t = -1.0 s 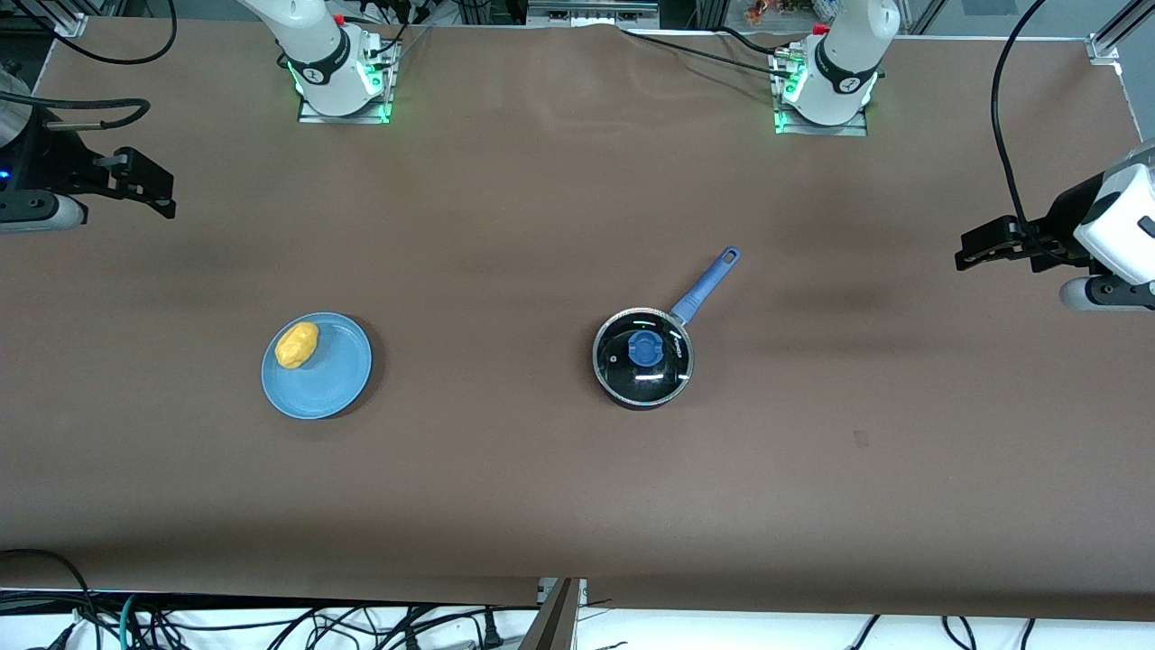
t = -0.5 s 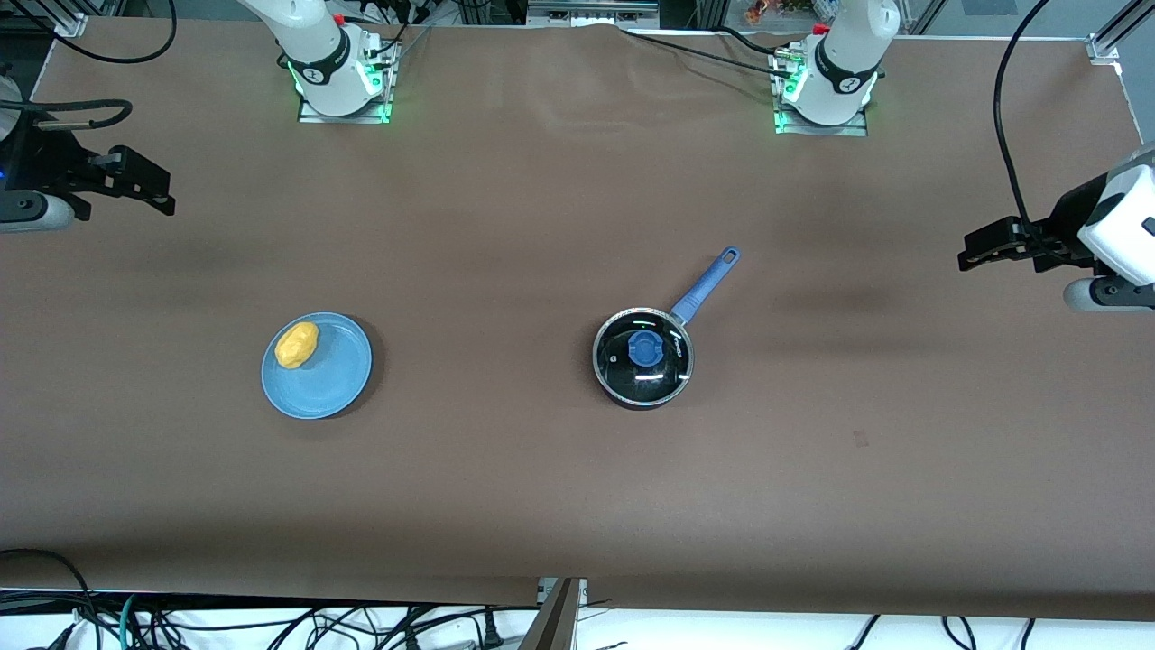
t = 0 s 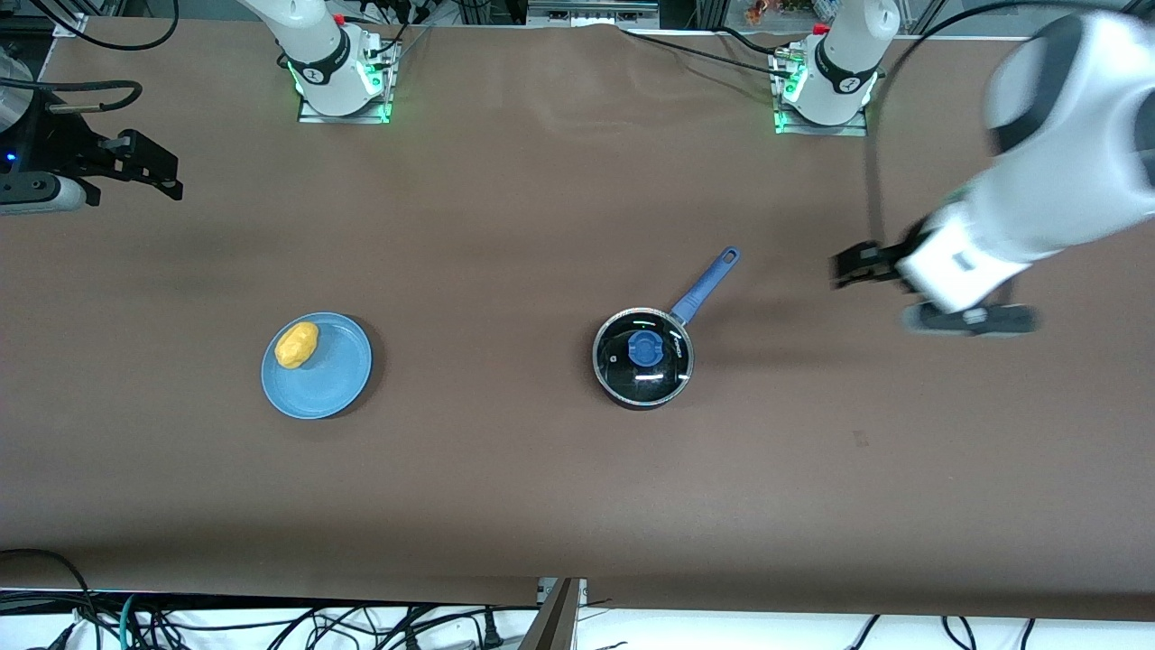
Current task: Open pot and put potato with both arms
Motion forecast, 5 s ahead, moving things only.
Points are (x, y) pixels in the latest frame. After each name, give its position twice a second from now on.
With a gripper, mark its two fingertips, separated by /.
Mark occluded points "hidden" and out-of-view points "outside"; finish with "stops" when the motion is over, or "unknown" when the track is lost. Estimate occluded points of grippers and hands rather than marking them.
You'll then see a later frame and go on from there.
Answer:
glass pot lid with blue knob: (643, 356) (643, 356) (643, 356) (643, 356) (643, 356) (643, 356) (662, 361) (712, 376) (883, 388) (966, 353) (974, 347)
robot's left gripper: (839, 281)/(904, 284) (666, 330)/(722, 326) (616, 342)/(669, 340) (623, 349)/(676, 350) (617, 347)/(669, 350) (625, 349)/(665, 352) (631, 352)/(664, 356) (694, 364)/(729, 373) (878, 380)/(912, 400) (965, 344)/(998, 360) (979, 334)/(1009, 349)

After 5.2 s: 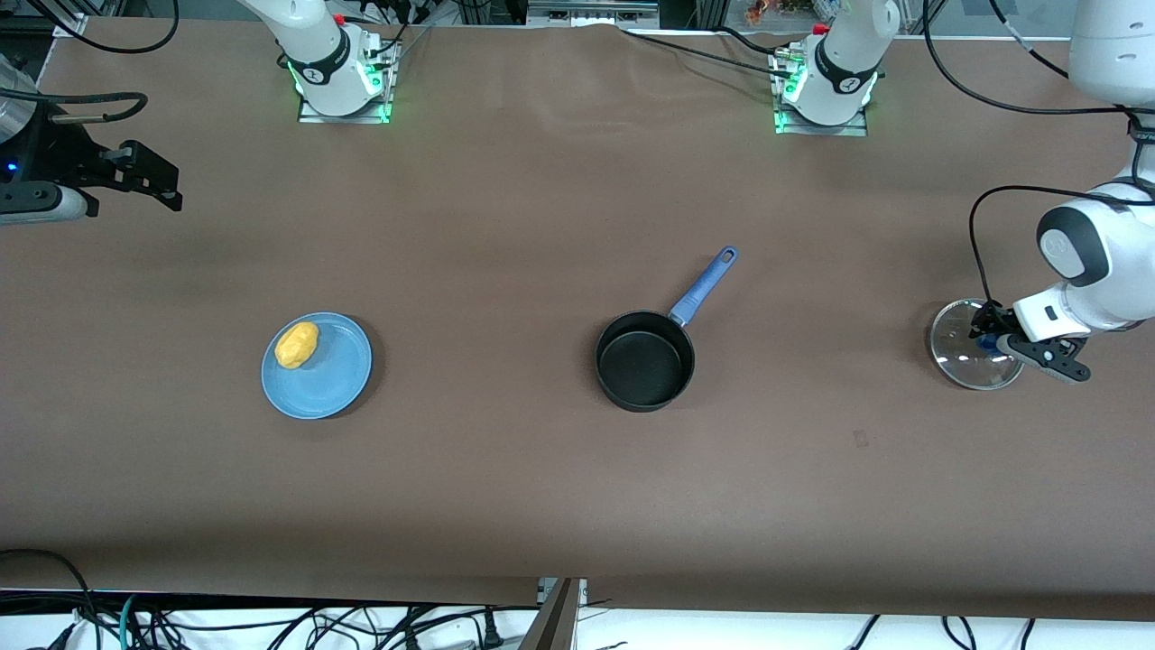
yellow potato: (296, 345) (296, 345) (296, 345) (296, 345) (293, 343) (374, 332) (482, 317) (573, 315) (608, 357) (630, 382) (630, 380)
robot's left gripper: (975, 335)/(1005, 350) (972, 334)/(1002, 348) (971, 333)/(1017, 356) (973, 329)/(1023, 351) (930, 284)/(992, 295) (949, 239)/(1019, 244) (942, 232)/(1012, 231) stops
robot's right gripper: (98, 209)/(175, 204) (121, 233)/(193, 229) (193, 313)/(251, 311) (240, 334)/(290, 337) (262, 341)/(307, 346) (288, 341)/(318, 348) (411, 316)/(434, 338) (577, 293)/(593, 323) (618, 285)/(637, 333) (611, 295)/(628, 345) (460, 310)/(488, 355)

